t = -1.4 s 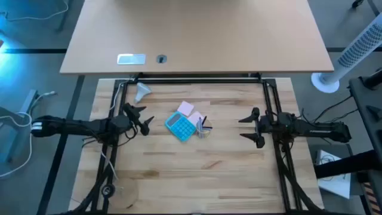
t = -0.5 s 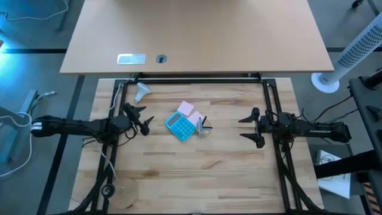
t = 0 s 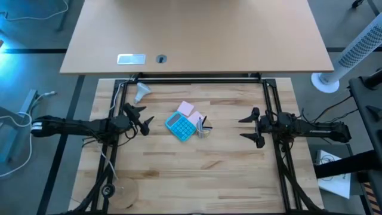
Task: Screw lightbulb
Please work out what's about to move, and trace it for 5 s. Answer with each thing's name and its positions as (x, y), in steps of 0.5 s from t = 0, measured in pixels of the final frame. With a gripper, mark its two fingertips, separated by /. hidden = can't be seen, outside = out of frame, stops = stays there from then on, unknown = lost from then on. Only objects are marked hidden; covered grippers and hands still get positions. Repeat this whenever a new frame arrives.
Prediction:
robot's left gripper: (147, 108)/(154, 117) (147, 108)/(154, 117) (148, 108)/(155, 116) (148, 103)/(154, 108) (155, 111)/(158, 118) (151, 148)/(139, 158) (139, 172)/(124, 178) (131, 180)/(117, 184) (121, 188)/(106, 191) (124, 189)/(109, 195) (128, 188)/(114, 195)

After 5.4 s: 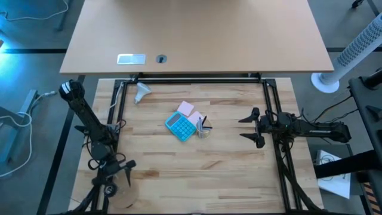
wooden lamp base with black socket: (121, 192) (124, 191) (130, 187) (145, 173) (160, 145) (156, 135) (157, 135) (157, 137) stops
robot's left gripper: (131, 187)/(117, 195) (133, 185)/(126, 190) (131, 188)/(128, 189) (145, 176)/(144, 178) (164, 141)/(164, 143) (159, 129)/(160, 130) (159, 128)/(159, 130) (161, 126)/(161, 127) (165, 131)/(165, 133) (163, 133)/(164, 137) (157, 131)/(159, 138)
robot's right gripper: (239, 134)/(238, 122) (239, 134)/(238, 122) (239, 134)/(238, 122) (239, 134)/(238, 122) (239, 134)/(238, 122) (239, 134)/(238, 122) (239, 133)/(238, 120) (238, 133)/(239, 120) (240, 131)/(240, 117) (252, 123)/(248, 110) (251, 123)/(248, 110)

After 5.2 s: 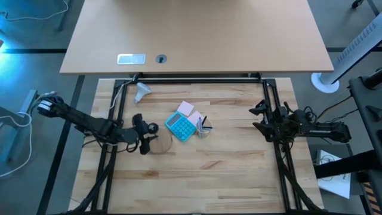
wooden lamp base with black socket: (157, 139) (158, 139) (161, 140) (164, 141) (171, 140) (178, 140) (189, 142) (192, 145) (188, 148) (183, 151) (183, 151)
robot's left gripper: (156, 128)/(158, 136) (157, 132)/(158, 138) (160, 135)/(160, 136) (169, 137)/(170, 138) (176, 135)/(176, 136) (183, 136)/(183, 137) (198, 139)/(198, 141) (197, 141)/(198, 143) (194, 144)/(194, 147) (188, 144)/(189, 153) (172, 139)/(174, 148)
robot's right gripper: (251, 123)/(248, 110) (251, 123)/(248, 110) (250, 121)/(248, 108) (250, 118)/(249, 106) (250, 118)/(249, 106) (250, 119)/(249, 106) (250, 119)/(248, 106) (247, 120)/(246, 108) (246, 120)/(245, 109) (240, 118)/(241, 107) (232, 117)/(235, 104)

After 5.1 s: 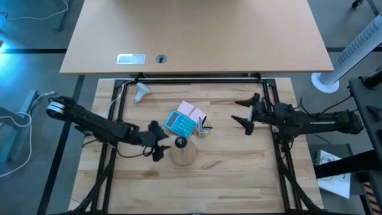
white lightbulb: (142, 92) (142, 92) hidden hidden hidden hidden hidden (155, 95) (168, 106) (177, 130) (181, 141)
robot's left gripper: (169, 137)/(170, 147) (154, 114)/(160, 119) (139, 101)/(148, 106) (139, 97)/(148, 102) (136, 96)/(145, 100) (135, 99)/(143, 102) (140, 99)/(144, 100) (158, 101)/(161, 103) (172, 107)/(174, 112) (183, 135)/(184, 142) (185, 144)/(186, 150)
robot's right gripper: (230, 116)/(233, 103) (219, 111)/(223, 97) (219, 122)/(221, 108) (222, 136)/(223, 120) (225, 148)/(227, 132) (225, 150)/(227, 134) (227, 150)/(228, 134) (222, 146)/(224, 130) (204, 132)/(209, 117) (181, 143)/(184, 126) (172, 153)/(174, 136)

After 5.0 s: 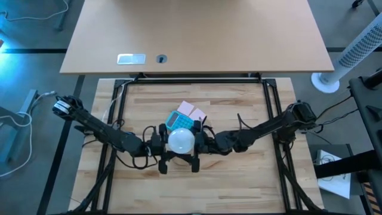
white lightbulb: (181, 141) (180, 140) (179, 140) (178, 140) (178, 139) (178, 136) (183, 133) (182, 134) stops
robot's left gripper: (185, 144)/(186, 150) (184, 143)/(184, 149) (184, 142)/(184, 150) (183, 142)/(184, 149) (181, 141)/(182, 152) (174, 148)/(173, 159) (172, 145)/(172, 155) (175, 145)/(176, 155) (178, 143)/(179, 152) (178, 143)/(179, 153) (180, 148)/(181, 157)
robot's right gripper: (172, 153)/(174, 136) (174, 151)/(176, 137) (174, 149)/(175, 139) (174, 148)/(175, 139) (174, 147)/(175, 138) (174, 143)/(175, 135) (177, 140)/(178, 132) (177, 142)/(177, 134) stops

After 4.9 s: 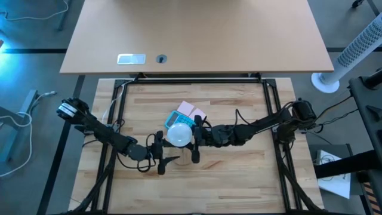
wooden lamp base with black socket: (183, 151) (183, 151) (183, 151) (183, 151) (183, 150) (182, 145) (183, 140) (183, 140) (182, 144) (179, 147) (178, 147)
white lightbulb: (180, 135) (179, 135) (179, 135) (179, 135) (179, 134) (181, 128) (183, 122) (183, 122) (181, 127) (178, 131) (178, 131)
robot's left gripper: (179, 147)/(180, 156) (181, 146)/(183, 155) (180, 141)/(182, 151) (185, 140)/(185, 149) (184, 140)/(185, 146) (183, 133)/(185, 140) (183, 127)/(186, 133) (182, 127)/(185, 135) (183, 130)/(186, 141) (183, 135)/(184, 147) (181, 135)/(183, 146)
robot's right gripper: (175, 143)/(176, 135) (175, 143)/(176, 135) (176, 143)/(176, 136) (176, 143)/(176, 136) (176, 141)/(177, 134) (176, 136)/(178, 129) (178, 127)/(181, 121) (177, 127)/(180, 121) (176, 131)/(179, 124) (175, 139)/(176, 132) (175, 138)/(175, 130)

